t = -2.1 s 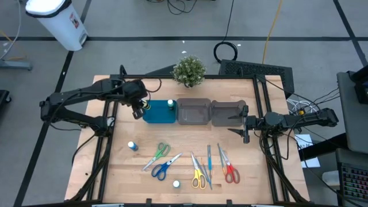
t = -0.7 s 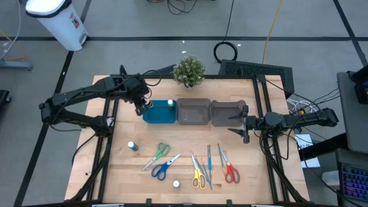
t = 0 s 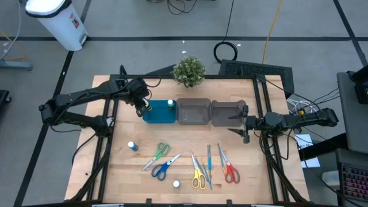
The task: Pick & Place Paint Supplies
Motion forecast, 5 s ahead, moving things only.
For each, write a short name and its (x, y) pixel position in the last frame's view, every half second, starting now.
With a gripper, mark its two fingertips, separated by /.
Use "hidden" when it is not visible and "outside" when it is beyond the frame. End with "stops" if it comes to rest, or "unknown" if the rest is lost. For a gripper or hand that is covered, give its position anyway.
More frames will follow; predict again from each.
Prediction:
robot's left gripper: (143, 100)/(145, 104) (145, 101)/(147, 105) (146, 102)/(148, 105) (145, 102)/(148, 106) (145, 100)/(147, 105) (144, 96)/(146, 101) (136, 98)/(138, 104) (126, 102)/(128, 108) (130, 107)/(130, 112) (137, 109)/(137, 116) (136, 107)/(137, 114)
robot's right gripper: (228, 130)/(228, 120) (228, 130)/(228, 120) (228, 130)/(228, 120) (228, 130)/(228, 120) (228, 130)/(228, 120) (228, 130)/(228, 120) (228, 130)/(228, 120) (229, 128)/(229, 118) (229, 127)/(229, 118) (227, 129)/(226, 120) (218, 137)/(216, 128)

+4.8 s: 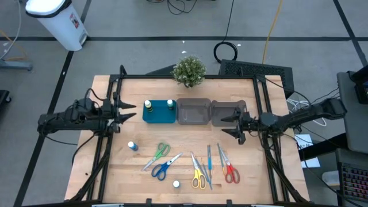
robot's right gripper: (222, 130)/(221, 122) (207, 146)/(205, 136) (191, 159)/(189, 148) (185, 171)/(183, 157) (187, 177)/(184, 163) (188, 177)/(184, 164) (188, 177)/(185, 164) (188, 186)/(183, 172) (179, 189)/(176, 176) (177, 189)/(174, 176) (176, 186)/(174, 179)

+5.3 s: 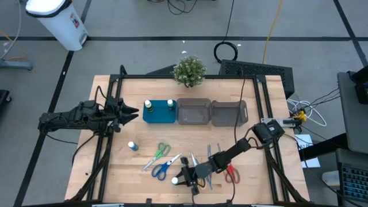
light blue paint bottle with white cap: (175, 181) (178, 174) (186, 151) (188, 146) (186, 145) (183, 146) (183, 147) (183, 147) (183, 146) (179, 139) (173, 130)
robot's left gripper: (139, 110)/(139, 115) (139, 110)/(139, 115) (143, 109)/(143, 114) (148, 108)/(147, 113) (158, 119)/(156, 125) (183, 131)/(185, 144) (185, 140)/(185, 152) (185, 142)/(185, 151) (186, 141)/(186, 148) (185, 142)/(185, 147) (173, 124)/(174, 129)
robot's right gripper: (175, 185)/(174, 180) (178, 179)/(177, 174) (186, 155)/(186, 151) (187, 150)/(186, 146) (185, 149)/(185, 145) (182, 151)/(182, 147) (182, 151)/(182, 147) (182, 151)/(182, 147) (182, 151)/(182, 147) (182, 151)/(182, 147) (188, 152)/(187, 141)

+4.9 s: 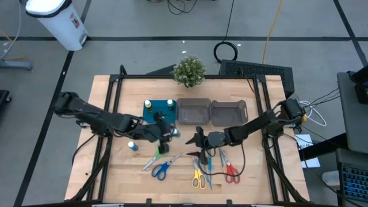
light blue paint bottle with white cap: (175, 133) (164, 117) (165, 110) (164, 110) (168, 111) (168, 112) stops
robot's left gripper: (176, 128)/(177, 134) (165, 112)/(167, 117) (166, 105)/(169, 109) (166, 106)/(169, 109) (169, 107)/(172, 110) (170, 108)/(172, 112) (170, 110)/(173, 113) (171, 111)/(173, 115) (170, 110)/(174, 116) stops
robot's right gripper: (186, 153)/(185, 143) (192, 150)/(192, 140) stops

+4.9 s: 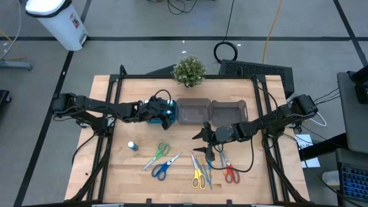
robot's left gripper: (171, 107)/(175, 113) (174, 113)/(177, 119) (176, 124)/(177, 131) (166, 132)/(166, 139) (139, 138)/(141, 144) (125, 136)/(130, 141) (126, 138)/(131, 144) stops

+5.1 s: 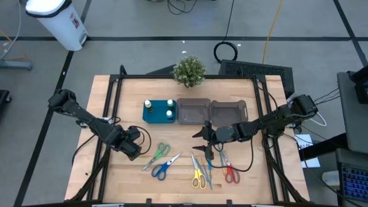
dark blue paint bottle with white cap: hidden hidden hidden hidden (142, 142) (147, 133) (149, 121) (147, 112) (148, 111) (149, 113) hidden
robot's left gripper: (127, 140)/(132, 147) (128, 141)/(133, 147) (128, 141)/(133, 147) (129, 142)/(132, 146) (133, 141)/(135, 145) (144, 132)/(145, 136) (144, 115)/(146, 119) (143, 104)/(145, 108) (144, 108)/(147, 112) (145, 110)/(148, 113) (146, 111)/(148, 115)

